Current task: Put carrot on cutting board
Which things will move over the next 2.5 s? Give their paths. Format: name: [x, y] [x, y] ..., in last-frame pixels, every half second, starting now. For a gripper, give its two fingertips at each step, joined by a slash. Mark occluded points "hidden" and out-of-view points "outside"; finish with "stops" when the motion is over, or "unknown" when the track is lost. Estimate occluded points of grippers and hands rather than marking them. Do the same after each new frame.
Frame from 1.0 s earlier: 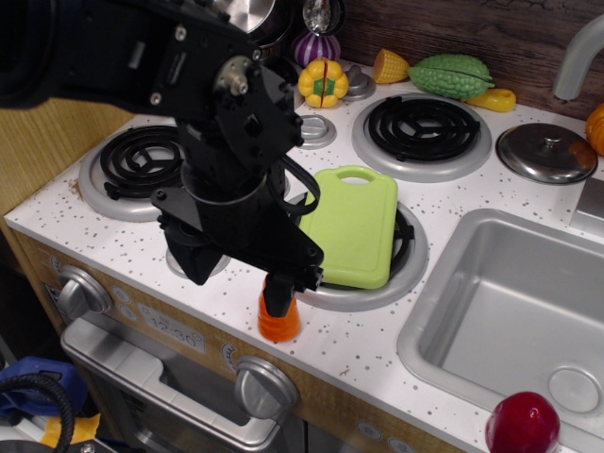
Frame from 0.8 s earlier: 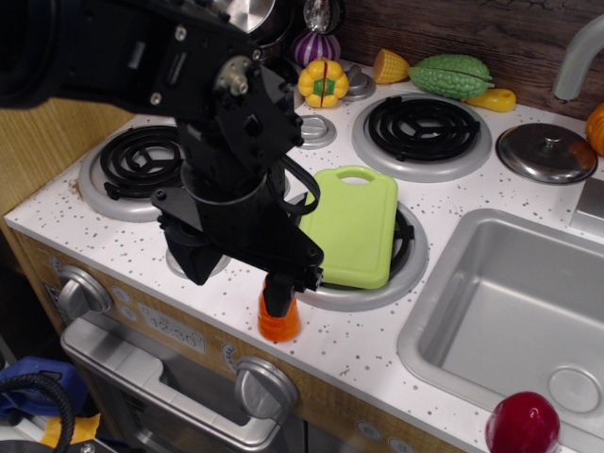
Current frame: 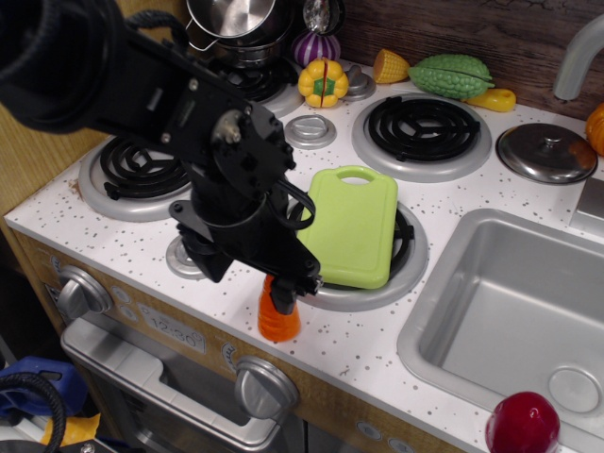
orange toy carrot: [278, 310] [275, 300] [270, 283] [287, 209] [320, 200] [328, 210]
black robot gripper: [215, 279]/[283, 311] [231, 279]/[287, 305] [244, 277]/[281, 293] [262, 204]/[301, 220] [295, 197]/[333, 212] [298, 200]/[350, 222]

